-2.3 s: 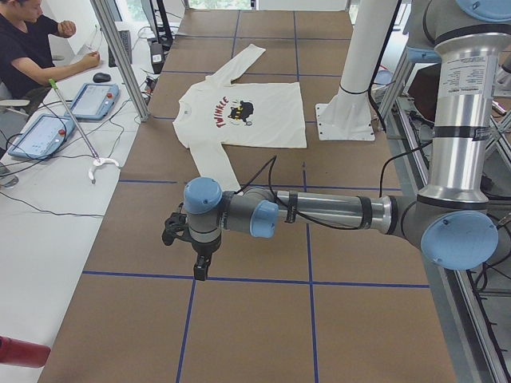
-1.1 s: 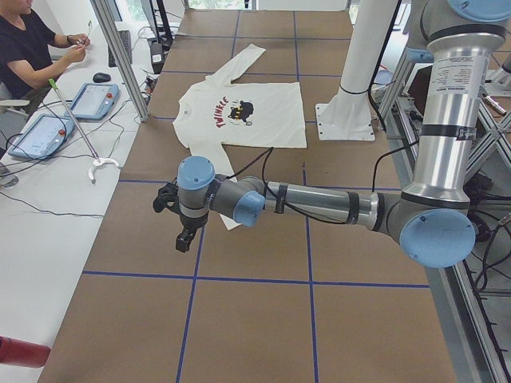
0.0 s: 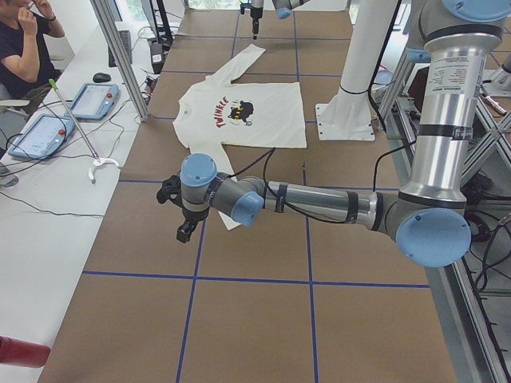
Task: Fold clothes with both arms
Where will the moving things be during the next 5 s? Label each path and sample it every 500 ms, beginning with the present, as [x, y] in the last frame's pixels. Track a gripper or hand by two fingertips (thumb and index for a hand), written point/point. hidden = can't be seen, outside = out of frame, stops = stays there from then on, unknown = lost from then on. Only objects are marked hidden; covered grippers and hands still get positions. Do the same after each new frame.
human hand on the left: [28, 10]/[31, 6] [27, 10]/[31, 6] [46, 25]/[50, 26] [59, 34]/[60, 38] [63, 37]/[61, 38] [66, 40]/[62, 38] stops
human hand on the right: [34, 4]/[33, 2] [35, 5]/[33, 2] [48, 47]/[48, 49] outside outside outside outside outside outside outside outside
robot's right gripper: [255, 38]/[254, 32] [257, 48]/[256, 41] [259, 50]/[258, 43] [259, 51]/[258, 44] [258, 51]/[258, 48] [256, 49]/[256, 49] [242, 51]/[242, 51] [223, 66]/[223, 66] [202, 87]/[202, 87] [209, 114]/[210, 114] [208, 120]/[208, 119]

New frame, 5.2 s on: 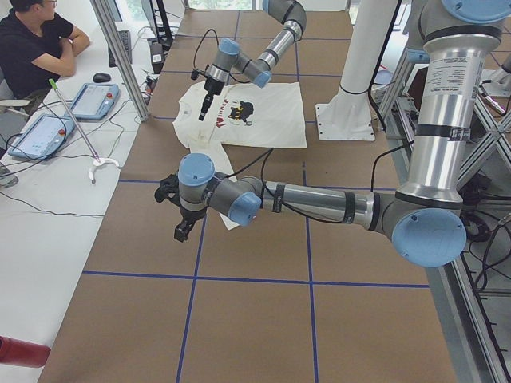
robot's left gripper: [184, 237]/[200, 216] [185, 237]/[200, 215] [192, 229]/[202, 207] [211, 218]/[213, 197] [228, 222]/[226, 203] [236, 229]/[233, 210] [239, 230]/[236, 211] [239, 229]/[237, 213] [238, 226]/[237, 218] [237, 221]/[237, 220] [237, 204]/[237, 203]
robot's right gripper: [202, 121]/[203, 118] [200, 121]/[204, 115] [204, 115]/[210, 106] [215, 81]/[219, 71] [227, 47]/[227, 39] [234, 35]/[233, 27] stops

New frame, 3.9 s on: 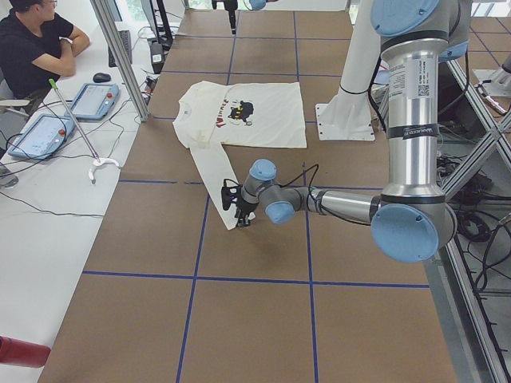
cream long-sleeved printed shirt: [235, 127] [235, 126] [235, 126] [235, 124] [235, 122] [236, 118] [237, 114] stops
robot's left gripper: [238, 227]/[237, 217] [237, 223]/[237, 220] [238, 211]/[238, 211] [227, 176]/[227, 176] [206, 139]/[206, 139] [197, 95]/[197, 95] [204, 72]/[204, 72] [199, 71]/[199, 71] [202, 71]/[202, 71] [209, 72]/[209, 72] [215, 72]/[215, 72]
robot's right gripper: [235, 35]/[234, 27] [234, 35]/[234, 27] [235, 34]/[234, 26] [240, 30]/[240, 22] [244, 27]/[244, 20] stops

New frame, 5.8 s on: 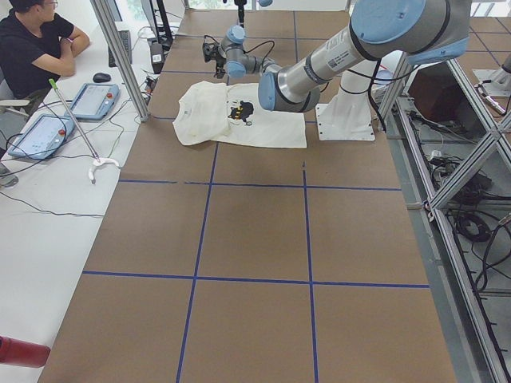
robot's left gripper: [216, 77]/[213, 61] [207, 90]/[207, 74] [214, 108]/[214, 92] [230, 123]/[231, 107] [243, 129]/[244, 112] [250, 131]/[252, 114] [251, 130]/[252, 113] [251, 129]/[252, 112] [251, 129]/[252, 112] [251, 129]/[252, 112] [256, 134]/[256, 117]
robot's right gripper: [243, 28]/[243, 21] [241, 29]/[241, 22] [238, 32]/[240, 26] [248, 43]/[250, 38] [266, 60]/[269, 54] [284, 80]/[287, 73] [291, 85]/[292, 78] [293, 86]/[294, 79] [294, 87]/[295, 82] stops

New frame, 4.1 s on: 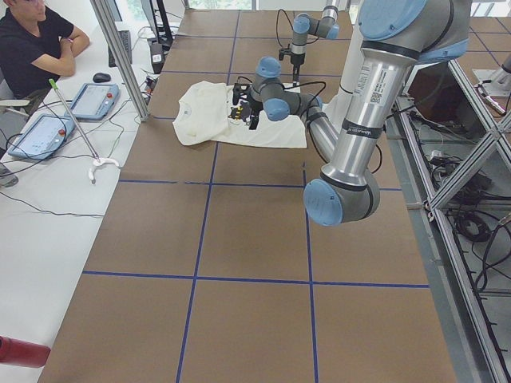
robot's left gripper: [251, 129]/[252, 112] [251, 129]/[252, 112] [263, 137]/[263, 120] [290, 141]/[287, 126] [301, 149]/[297, 136] [303, 152]/[300, 141] [303, 151]/[301, 143] [303, 148]/[301, 143] [303, 150]/[301, 142] [304, 149]/[302, 143] [303, 145]/[303, 145]

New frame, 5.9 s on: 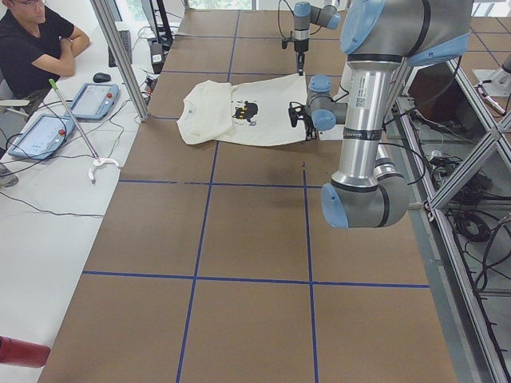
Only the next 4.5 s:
cream long-sleeved printed shirt: [244, 112] [250, 113] [256, 113] [259, 114] [250, 114] [243, 113] [240, 111] stops
robot's left gripper: [311, 139]/[311, 139] [331, 127]/[331, 127] [336, 125]/[336, 125] [314, 127]/[314, 127] [282, 120]/[282, 120] [257, 125]/[257, 125] [241, 125]/[241, 125] [245, 119]/[245, 118] [252, 114]/[252, 113] [248, 120]/[248, 120]
robot's right gripper: [303, 74]/[303, 74] [313, 69]/[313, 69] [313, 70]/[313, 70] [291, 69]/[291, 69] [266, 66]/[266, 66] [247, 64]/[247, 64] [231, 65]/[231, 65] [231, 60]/[231, 60] [238, 50]/[238, 50] [230, 56]/[230, 56]

